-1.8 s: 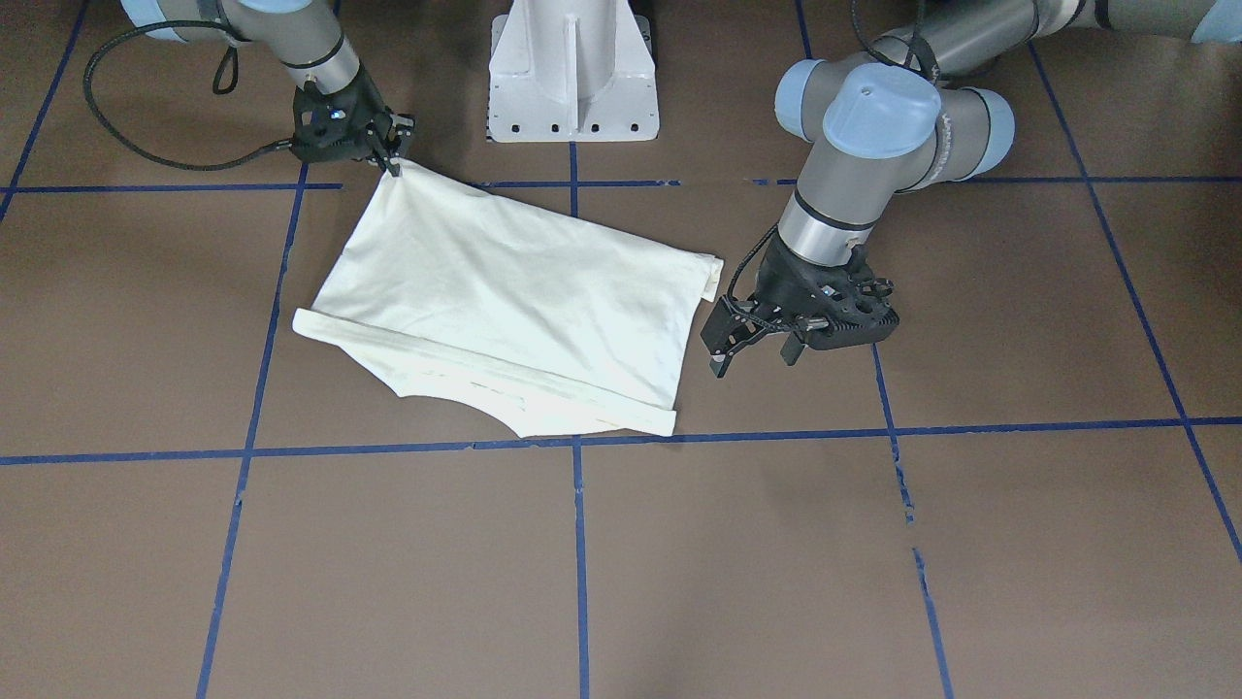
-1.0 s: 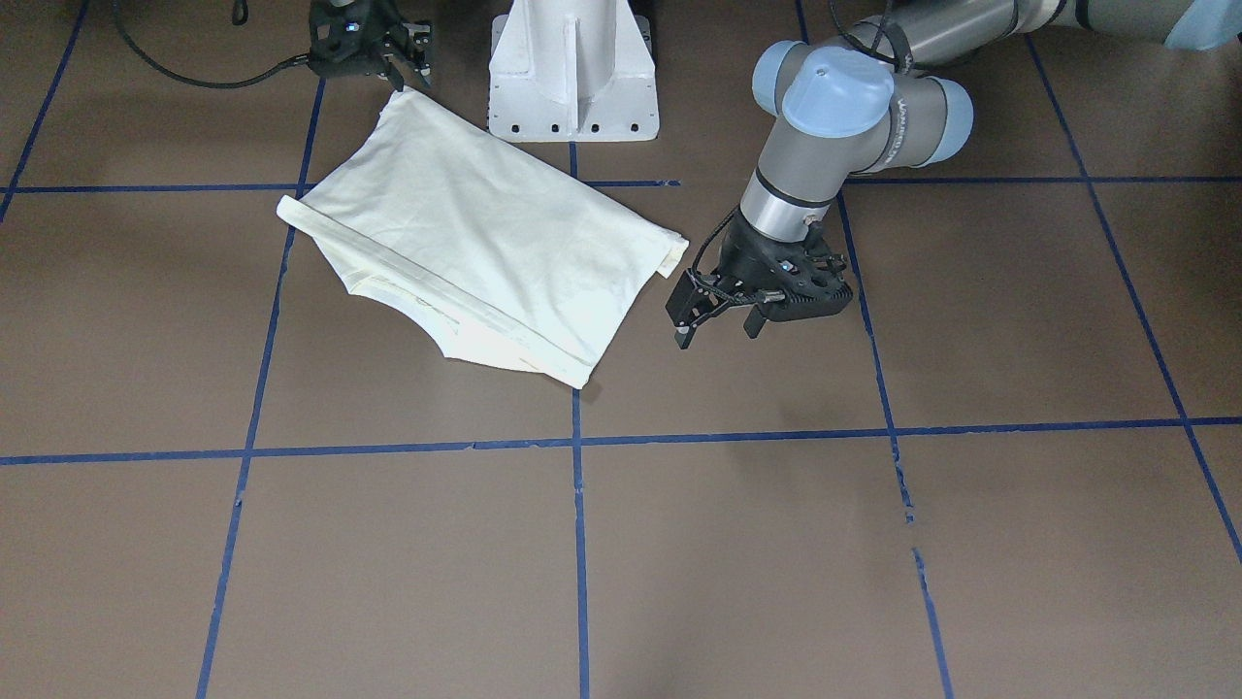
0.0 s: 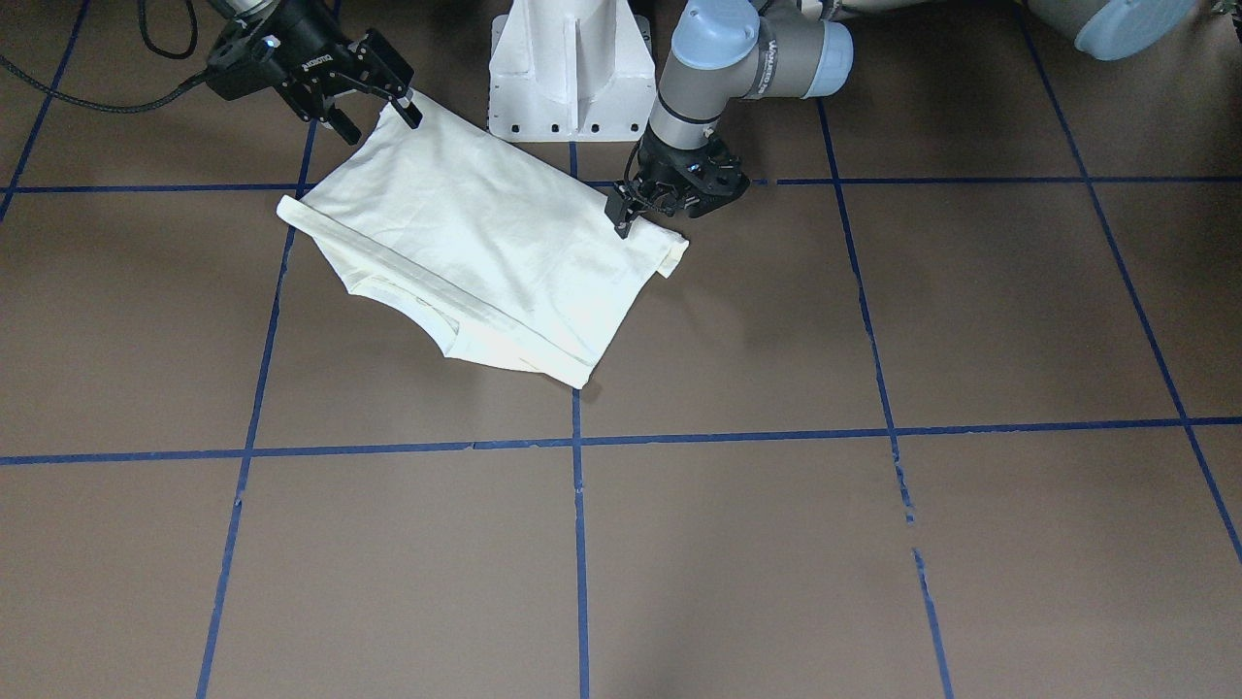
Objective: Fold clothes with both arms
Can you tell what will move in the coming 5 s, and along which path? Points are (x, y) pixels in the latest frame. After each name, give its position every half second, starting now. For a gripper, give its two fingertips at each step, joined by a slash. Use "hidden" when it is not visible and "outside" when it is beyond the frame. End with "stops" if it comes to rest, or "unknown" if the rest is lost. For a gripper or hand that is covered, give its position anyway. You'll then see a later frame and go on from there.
white shirt: (485, 241) (485, 241) (490, 245) (496, 250) (506, 262) (539, 313) (562, 358) (571, 383) stops
robot's left gripper: (663, 216)/(620, 235) (671, 211)/(629, 232) (666, 218)/(636, 234) (654, 236)/(653, 236) (674, 265)/(673, 266) (705, 347)/(704, 347) (691, 458)/(690, 458) (690, 514)/(689, 514) (714, 515)/(679, 525) (781, 476)/(709, 489) (818, 337)/(742, 343)
robot's right gripper: (419, 126)/(362, 142) (420, 133)/(363, 148) (419, 135)/(363, 150) (417, 138)/(360, 152) (417, 139)/(360, 153) (415, 145)/(358, 157) (414, 150)/(357, 162) (414, 162)/(357, 172) (417, 169)/(360, 178) (438, 208)/(378, 214) (487, 227)/(419, 229)

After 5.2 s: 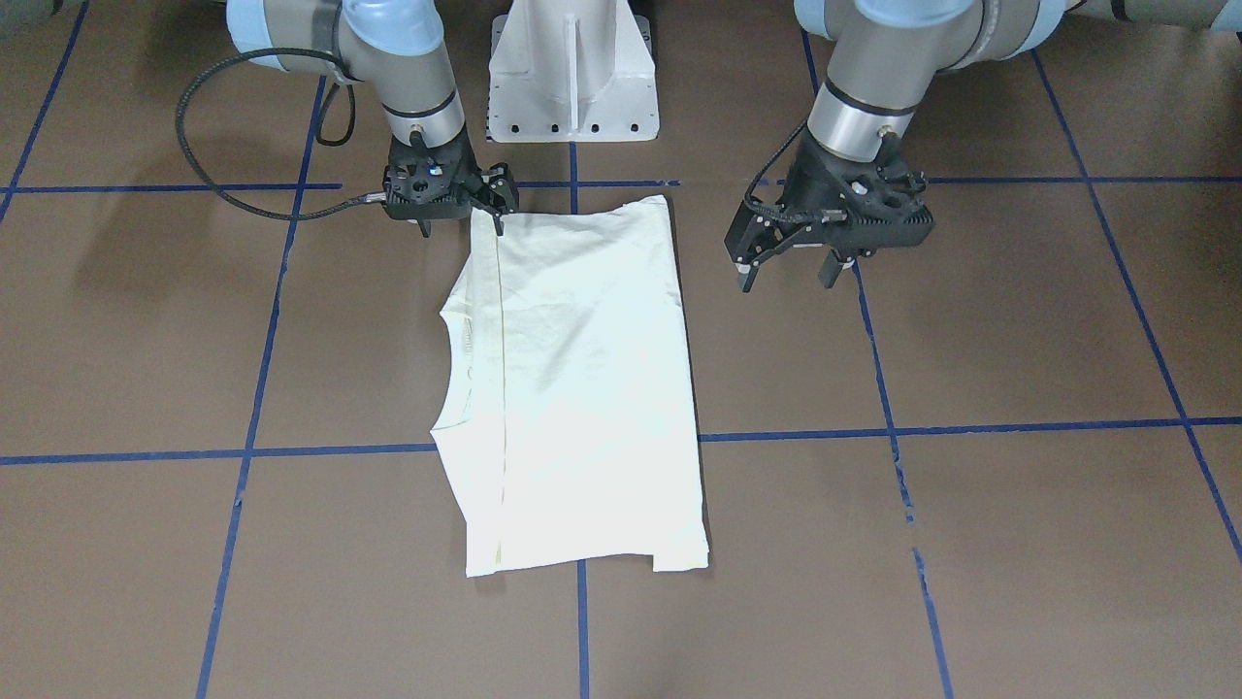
robot's left gripper: (819, 289)/(743, 292) (816, 253)/(740, 254) (810, 252)/(735, 253) (808, 253)/(733, 255) (806, 253)/(731, 255) (801, 251)/(727, 252) (794, 248)/(720, 249) (781, 242)/(709, 243) (775, 238)/(704, 239) (715, 198)/(658, 205) (663, 185)/(620, 199)
robot's right gripper: (499, 232)/(433, 234) (510, 243)/(447, 242) (507, 242)/(445, 239) (502, 245)/(440, 242) (497, 249)/(434, 246) (483, 256)/(419, 254) (452, 263)/(388, 262) (419, 273)/(351, 274) (473, 289)/(403, 294) (505, 257)/(434, 270) (500, 232)/(429, 246)

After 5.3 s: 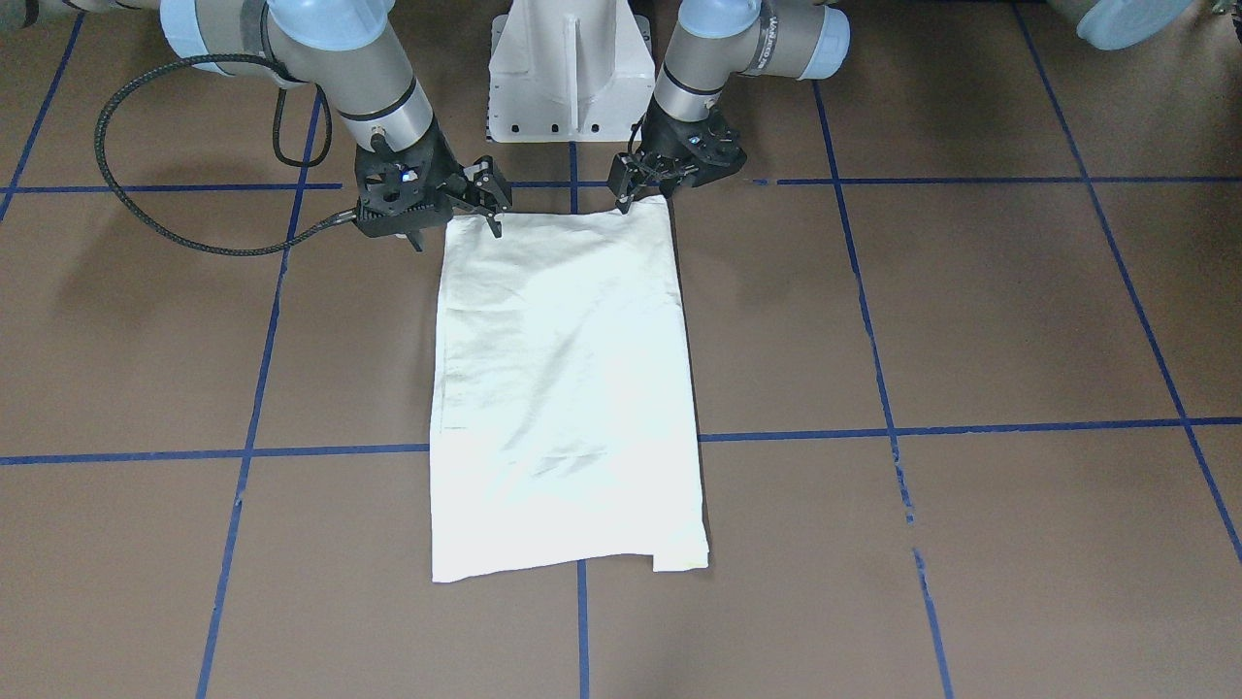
robot's left gripper: (661, 197)/(620, 211) (667, 200)/(628, 215) (662, 205)/(634, 216) (648, 212)/(647, 213) (646, 204)/(645, 205) stops
robot's right gripper: (498, 233)/(427, 246) (497, 235)/(425, 247) (495, 236)/(424, 248) (493, 237)/(422, 249) (503, 227)/(437, 227) (528, 211)/(473, 196) (521, 231)/(472, 208) (514, 241)/(466, 216) (511, 240)/(473, 220) (510, 235)/(486, 223) (504, 226)/(503, 226)

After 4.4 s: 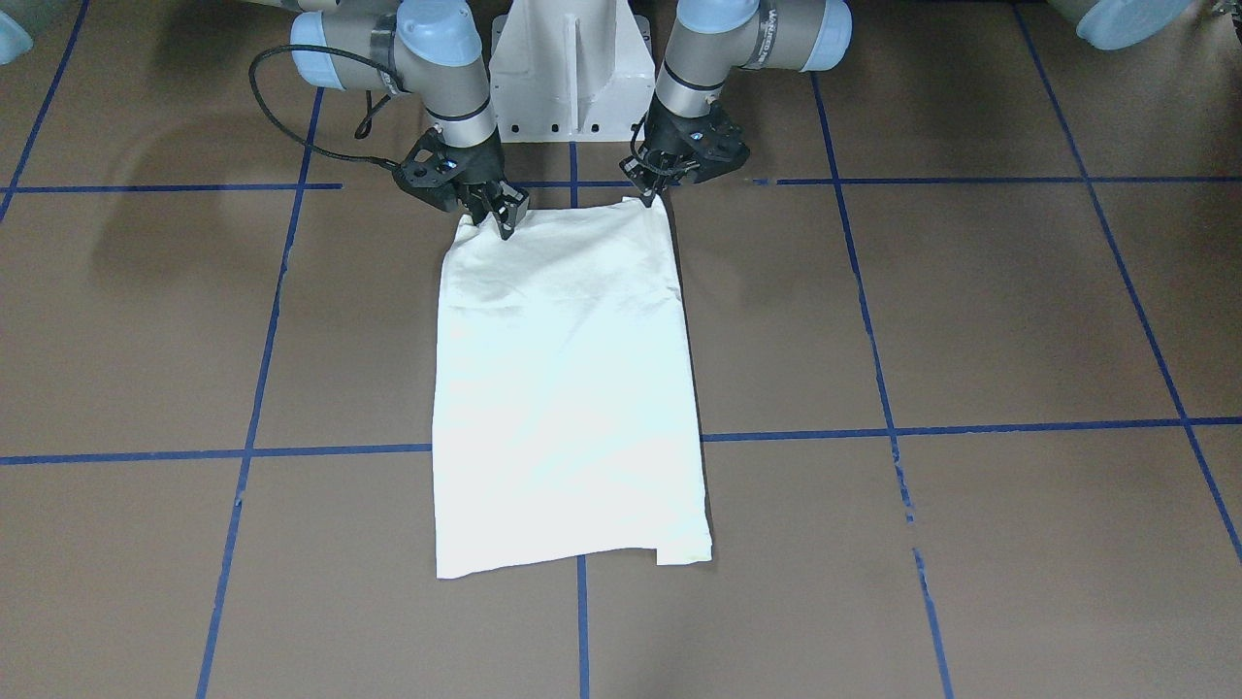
white shirt: (567, 388) (567, 374) (567, 360) (568, 324) (569, 307) (571, 338) (572, 370) (569, 386) (565, 400) stops
robot's left gripper: (646, 204)/(645, 205) (645, 203)/(643, 204) (641, 192)/(640, 192) (636, 120)/(634, 120) (635, 109)/(633, 109) (655, 191)/(653, 192) (673, 314)/(671, 315) (682, 356)/(681, 356) (685, 388)/(677, 391) (747, 387)/(692, 408) (760, 357)/(706, 367)
robot's right gripper: (510, 236)/(482, 222) (503, 229)/(501, 228) (509, 206)/(508, 205) (501, 145)/(500, 145) (500, 169)/(499, 169) (498, 248)/(497, 248) (517, 365)/(516, 365) (499, 412)/(498, 411) (494, 423)/(483, 417) (474, 439)/(421, 412) (380, 464)/(314, 443)

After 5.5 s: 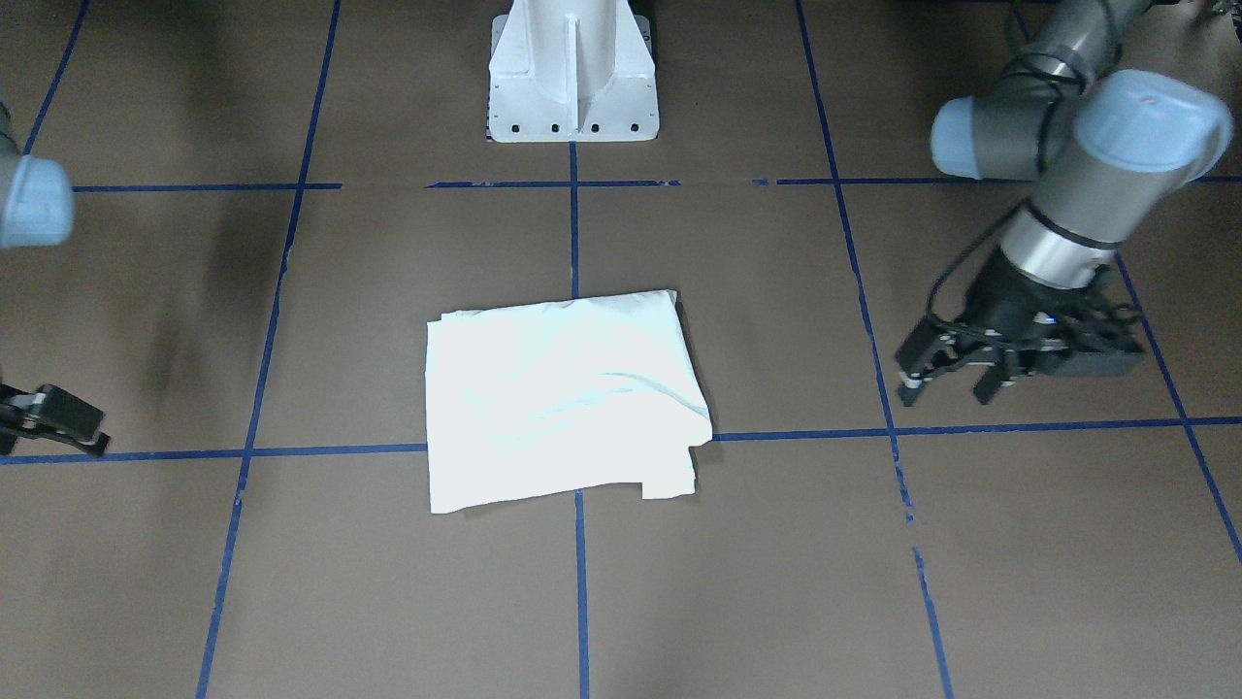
robot's left gripper: (976, 402)/(904, 402) outside/(1183, 332) outside/(1233, 296) outside outside outside outside outside stops
robot's right gripper: (100, 449)/(15, 448) outside outside outside outside outside outside stops

